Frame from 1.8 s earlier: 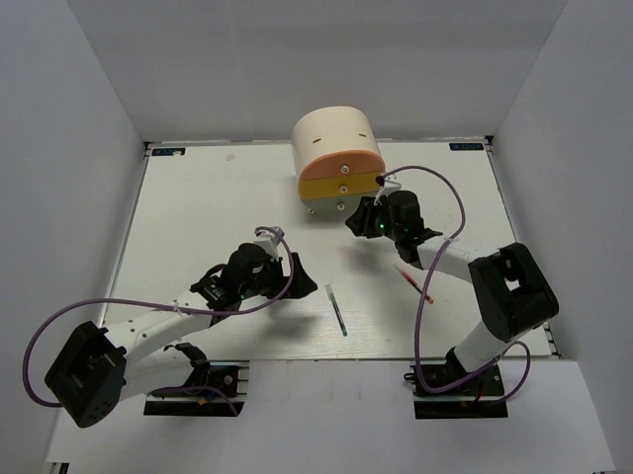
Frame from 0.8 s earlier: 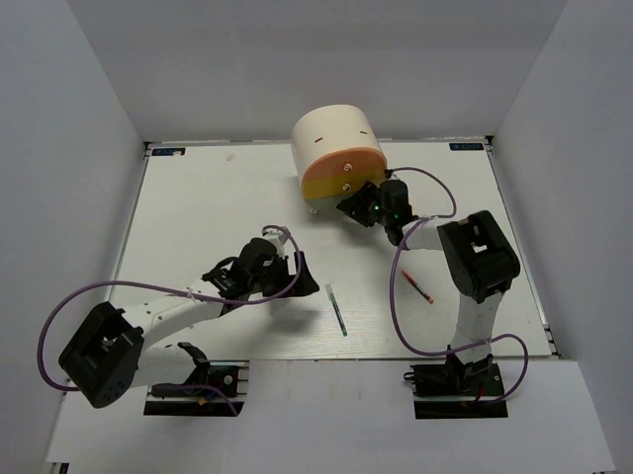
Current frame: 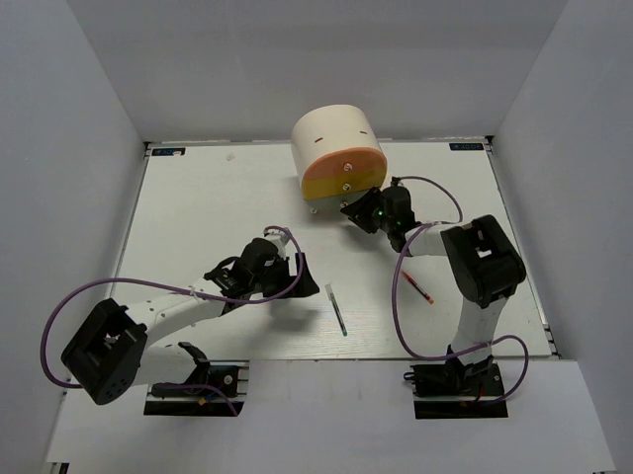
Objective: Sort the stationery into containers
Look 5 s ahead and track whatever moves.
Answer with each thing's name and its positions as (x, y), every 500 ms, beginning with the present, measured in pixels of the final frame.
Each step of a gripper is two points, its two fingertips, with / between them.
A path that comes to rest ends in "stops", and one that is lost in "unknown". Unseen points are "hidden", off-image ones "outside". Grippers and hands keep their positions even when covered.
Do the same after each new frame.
green pen: (336, 310) (336, 310) (336, 310) (336, 310) (336, 310) (336, 310) (336, 310) (336, 310) (337, 310) (338, 306) (341, 287)
robot's left gripper: (292, 289)/(318, 289) (295, 289)/(321, 289) (300, 287)/(325, 286) (299, 288)/(325, 288) (301, 288)/(327, 287) (304, 287)/(330, 287) (311, 282)/(337, 282) (317, 295)/(338, 295) (330, 293)/(344, 291) (334, 294)/(337, 294) (348, 244)/(351, 245)
robot's right gripper: (343, 209)/(350, 215) (344, 205)/(349, 210) (343, 208)/(348, 213) (338, 203)/(343, 208) (338, 202)/(342, 206) (345, 217)/(348, 220) (343, 221)/(353, 228) (366, 235)/(374, 236) (383, 233)/(395, 229) (390, 237)/(411, 231) (398, 237)/(419, 230)

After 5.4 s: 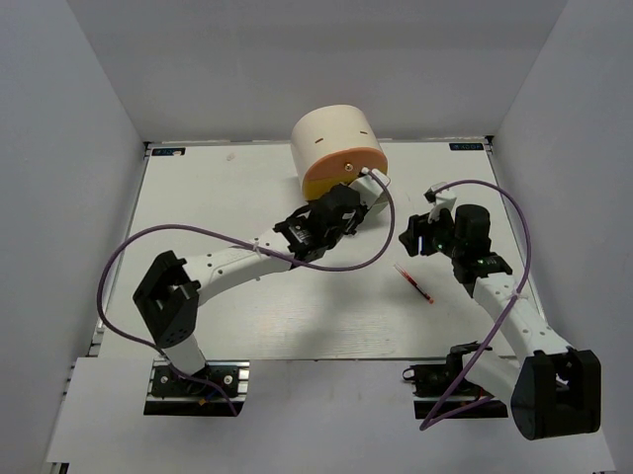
red pen: (414, 283) (414, 283) (414, 283) (414, 283) (414, 283) (415, 273) (392, 215) (362, 203) (358, 203) hidden hidden
robot's left gripper: (353, 201)/(356, 203) (352, 176)/(355, 178) (343, 167)/(357, 180) (336, 160)/(363, 178) (271, 220)/(305, 229) (264, 255)/(296, 257) (263, 266)/(295, 266) stops
robot's right gripper: (400, 236)/(418, 229) (400, 238)/(418, 230) (401, 239)/(423, 230) (401, 253)/(420, 240) (400, 277)/(413, 263) (406, 274)/(407, 273) (381, 208)/(381, 208) (350, 201)/(350, 201) (345, 209)/(344, 205) (346, 207)/(346, 207) (351, 217)/(351, 217)

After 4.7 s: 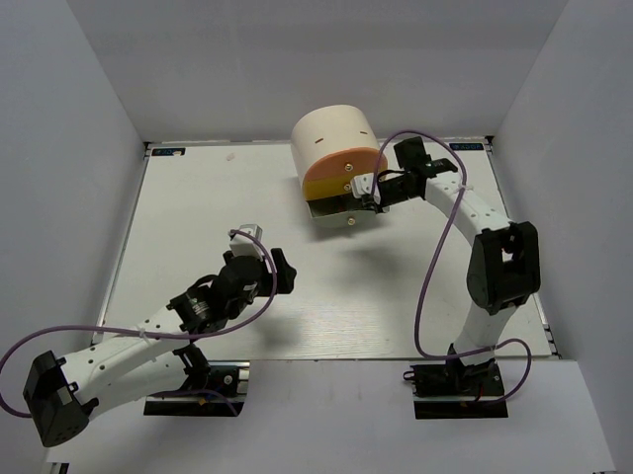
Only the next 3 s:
robot's right gripper: (347, 209)/(347, 209) (353, 212)/(353, 212) (352, 219)/(352, 219) (354, 212)/(354, 212) (348, 200)/(348, 200) (347, 201)/(347, 201) (351, 233)/(363, 205)

